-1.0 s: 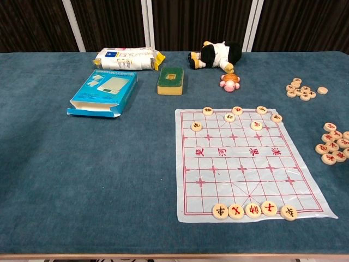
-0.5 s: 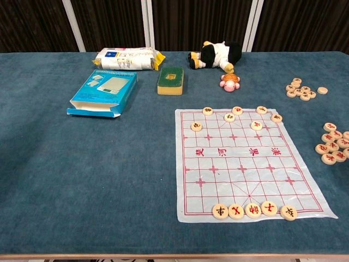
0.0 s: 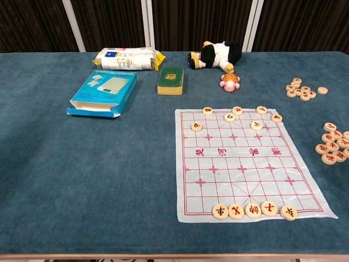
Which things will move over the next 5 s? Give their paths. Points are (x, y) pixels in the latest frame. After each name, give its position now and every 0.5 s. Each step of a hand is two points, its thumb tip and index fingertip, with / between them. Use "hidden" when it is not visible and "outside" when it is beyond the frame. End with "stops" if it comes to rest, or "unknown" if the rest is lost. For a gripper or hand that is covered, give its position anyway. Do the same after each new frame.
robot hand: outside outside (325, 109)/(310, 64) (286, 116)/(278, 87) (275, 123)/(270, 101) (266, 127)/(263, 110) (261, 129)/(259, 116) (259, 132)/(258, 120) (258, 132)/(257, 120) stops

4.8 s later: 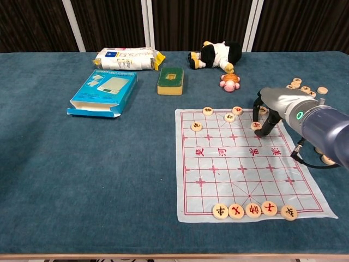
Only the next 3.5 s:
round wooden xiangqi piece with red character: (256, 126) (254, 125) (250, 126) (245, 126) stops
robot hand: (256, 133)/(255, 121) (254, 131)/(253, 119) (250, 132)/(249, 120) (245, 132)/(245, 120) (244, 133)/(242, 120) (246, 133)/(243, 120) (259, 99)/(253, 77) outside

